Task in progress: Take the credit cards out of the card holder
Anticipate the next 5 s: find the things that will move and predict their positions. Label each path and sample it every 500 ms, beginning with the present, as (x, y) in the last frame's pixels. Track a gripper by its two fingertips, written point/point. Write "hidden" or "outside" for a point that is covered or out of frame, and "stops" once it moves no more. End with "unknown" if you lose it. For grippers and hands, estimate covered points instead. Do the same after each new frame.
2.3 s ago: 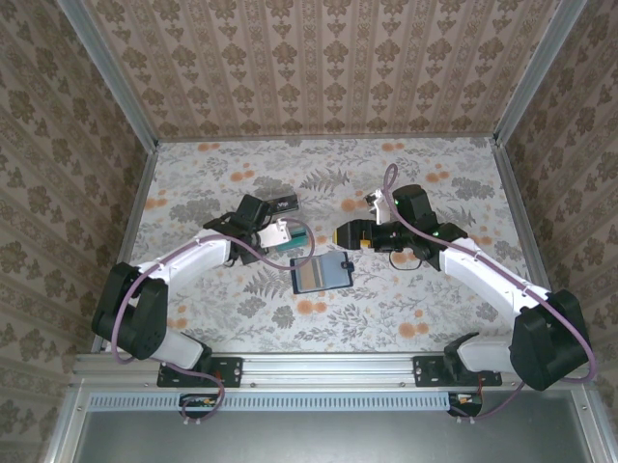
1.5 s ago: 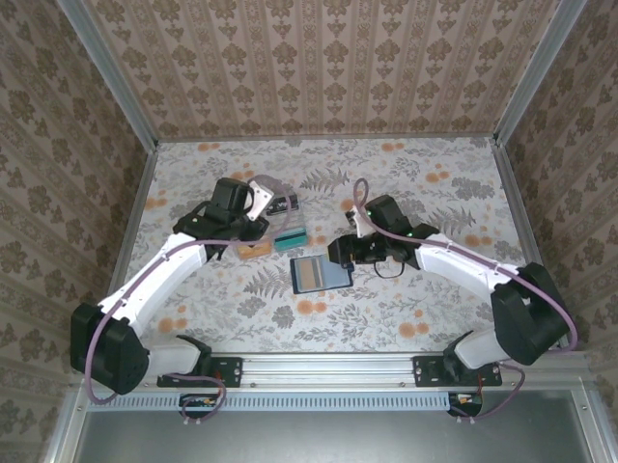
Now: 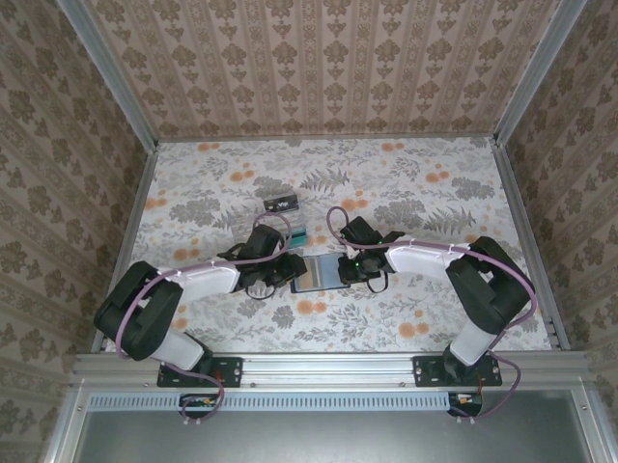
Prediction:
robot's left gripper: (297, 275)/(305, 270) (301, 276)/(308, 272) (310, 272)/(321, 267) (328, 265)/(338, 261) (327, 260)/(335, 258) (302, 273)/(302, 273) (300, 280)/(300, 280) stops
robot's right gripper: (343, 278)/(346, 277) (343, 278)/(346, 277) (342, 278)/(346, 277) (347, 276)/(356, 275) (347, 268)/(356, 268) (323, 270)/(326, 271) stops

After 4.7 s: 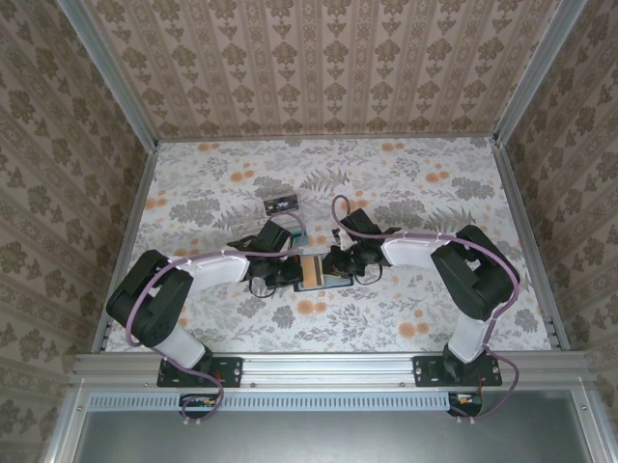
orange card with black stripe: (312, 271) (312, 271) (312, 271) (313, 271) (314, 271) (318, 273) (327, 271) (334, 257) (341, 243) (324, 225) (321, 223)
robot's left gripper: (300, 279)/(300, 279) (300, 280)/(300, 280) (299, 280)/(300, 280) (300, 280)/(300, 280) (300, 280)/(300, 280) (299, 280)/(300, 280) (299, 280)/(299, 280) (298, 280)/(298, 279) (282, 243)/(296, 236) (298, 231)/(304, 225) (306, 228)/(310, 223)
robot's right gripper: (323, 273)/(326, 273) (320, 275)/(323, 275) (325, 273)/(326, 273) (325, 272)/(330, 274) (324, 274)/(324, 274) (329, 277)/(329, 277) (338, 274)/(339, 274) (349, 271)/(350, 271) (348, 247)/(349, 247) (336, 228)/(336, 229) (330, 226)/(330, 226)

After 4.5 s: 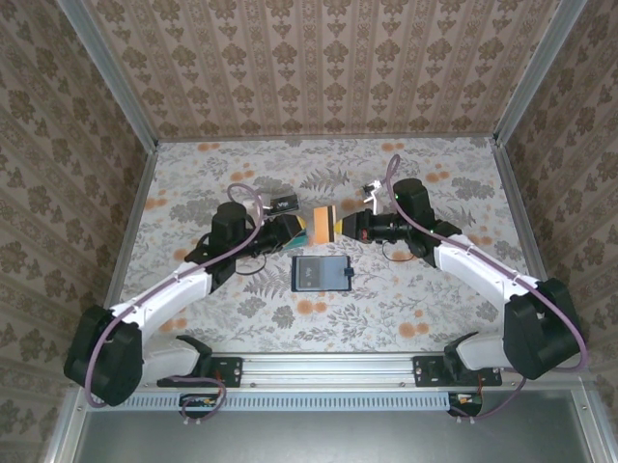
orange card with black stripe: (324, 225) (321, 223) (317, 222) (301, 226) (273, 238) hidden hidden hidden hidden hidden hidden
robot's left gripper: (298, 230)/(304, 224) (306, 228)/(310, 223) (310, 224)/(310, 224) (295, 227)/(295, 227) (258, 247)/(258, 247) (248, 258)/(248, 258) (253, 248)/(253, 248) stops
robot's right gripper: (335, 228)/(336, 228) (330, 226)/(330, 226) (329, 227)/(329, 227) (329, 228)/(344, 235) (335, 225)/(355, 230) (338, 223)/(358, 227) (338, 223)/(359, 227) (338, 224)/(359, 228) (338, 225)/(358, 230) stops

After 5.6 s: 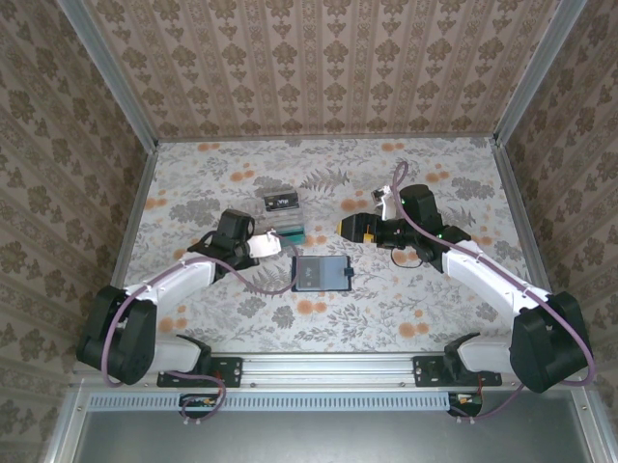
robot's left gripper: (250, 243)/(250, 243) (245, 236)/(248, 245) (239, 215)/(251, 233) (243, 223)/(256, 225) (280, 264)/(291, 261) (294, 272)/(303, 269) (296, 275)/(304, 273) (301, 274)/(311, 271) (302, 273)/(324, 267) (299, 267)/(324, 262) (301, 262)/(301, 262)
robot's right gripper: (338, 229)/(359, 234) (338, 229)/(359, 234) (338, 230)/(358, 235) (337, 261)/(345, 261) (342, 276)/(346, 276) (342, 276)/(345, 276) (342, 276)/(345, 276) (342, 276)/(345, 276) (341, 276)/(344, 276) (340, 273)/(348, 273) (340, 260)/(346, 260)

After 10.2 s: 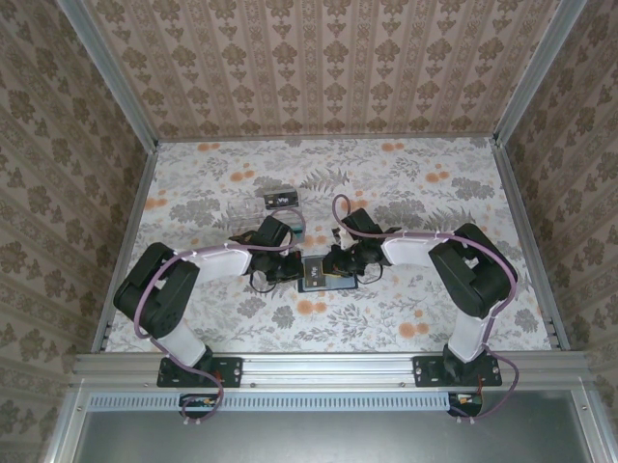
black VIP card: (315, 272) (315, 272) (321, 272) (327, 273) (329, 273) (327, 273) (326, 272) (333, 269) (341, 256) (334, 236) (327, 216)
robot's left gripper: (301, 276)/(301, 276) (301, 276)/(301, 276) (301, 276)/(301, 276) (301, 276)/(301, 276) (300, 276)/(300, 276) (311, 270)/(312, 270) (312, 277)/(312, 277) (312, 278)/(312, 278) (306, 272)/(313, 271) (302, 235)/(310, 230) (295, 218)/(302, 212)
robot's right gripper: (322, 272)/(325, 273) (323, 273)/(324, 273) (330, 272)/(331, 273) (334, 272)/(335, 272) (340, 272)/(341, 272) (334, 269)/(339, 271) (333, 269)/(334, 270) (341, 266)/(341, 267) (350, 257)/(350, 258) (349, 235)/(349, 236) (338, 211)/(338, 211)

